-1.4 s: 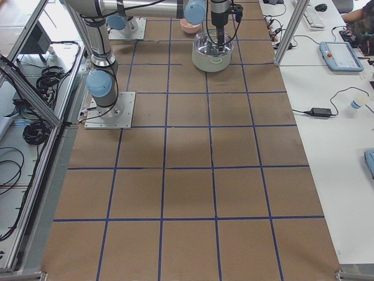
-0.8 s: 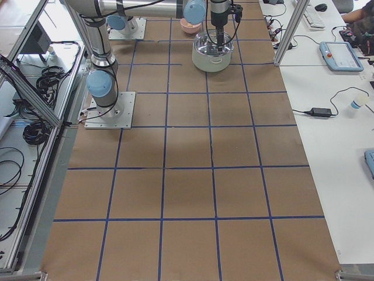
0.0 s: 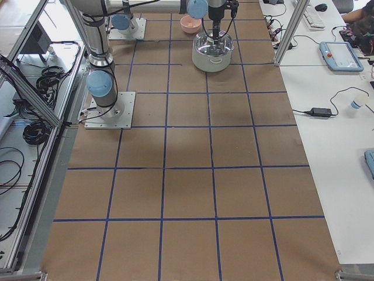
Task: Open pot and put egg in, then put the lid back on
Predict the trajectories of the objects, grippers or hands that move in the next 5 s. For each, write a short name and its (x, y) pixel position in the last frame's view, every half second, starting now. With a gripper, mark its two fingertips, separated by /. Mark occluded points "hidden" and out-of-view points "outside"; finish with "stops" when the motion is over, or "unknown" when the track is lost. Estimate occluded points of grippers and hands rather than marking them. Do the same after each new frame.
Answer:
glass pot lid: (213, 42) (213, 42) (213, 42) (213, 42) (213, 42) (213, 42) (213, 42) (218, 38) (221, 39) (222, 43) (224, 47)
robot's left gripper: outside (187, 0)/(187, 7) (188, 14)/(187, 22) (189, 17)/(189, 25) (189, 19)/(188, 26) (189, 20)/(189, 27) (190, 22)/(190, 29) stops
robot's right gripper: (218, 32)/(216, 43) (218, 27)/(216, 38) (217, 27)/(214, 38) (217, 29)/(214, 38) (214, 31)/(212, 39) (214, 34)/(213, 39) (214, 34)/(213, 39) (218, 28)/(217, 33) (224, 31)/(223, 37) (225, 35)/(224, 42) (225, 35)/(224, 42)

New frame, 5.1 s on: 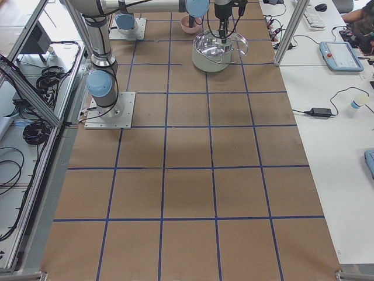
brown egg: (191, 25) (191, 25) (191, 25) hidden hidden hidden hidden hidden (211, 27) hidden hidden
robot's left gripper: (190, 23)/(190, 30) (190, 24)/(189, 30) (190, 25)/(189, 30) (190, 26)/(189, 30) (190, 26)/(190, 29) (192, 21)/(192, 24) (192, 11)/(192, 14) (197, 11)/(197, 15) (210, 25)/(210, 30) (213, 39)/(214, 43) (211, 46)/(211, 51)

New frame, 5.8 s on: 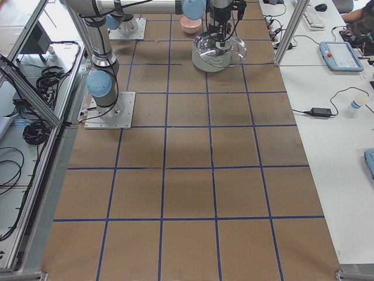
glass pot lid: (222, 51) (221, 49) (221, 47) (221, 44) (221, 41) (220, 40) (217, 38) (216, 40) (215, 41) stops
robot's left gripper: (211, 46)/(211, 52) (211, 40)/(211, 48) (207, 25)/(206, 33) (198, 5)/(197, 13) outside/(195, 2) outside stops
robot's right gripper: (224, 39)/(223, 46) (224, 38)/(222, 45) (223, 36)/(221, 42) (221, 31)/(220, 37) (223, 30)/(221, 35) (223, 30)/(222, 36) (218, 29)/(217, 34) (217, 31)/(216, 37) (216, 32)/(215, 38) (219, 29)/(218, 36) (225, 27)/(224, 37)

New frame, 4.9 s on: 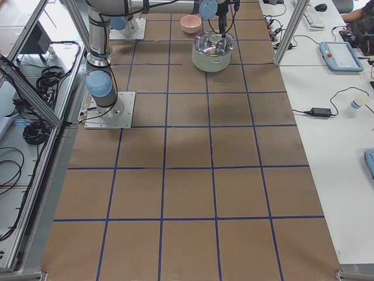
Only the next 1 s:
robot's right gripper: (225, 28)/(224, 37) (224, 31)/(222, 43) (220, 35)/(219, 47)

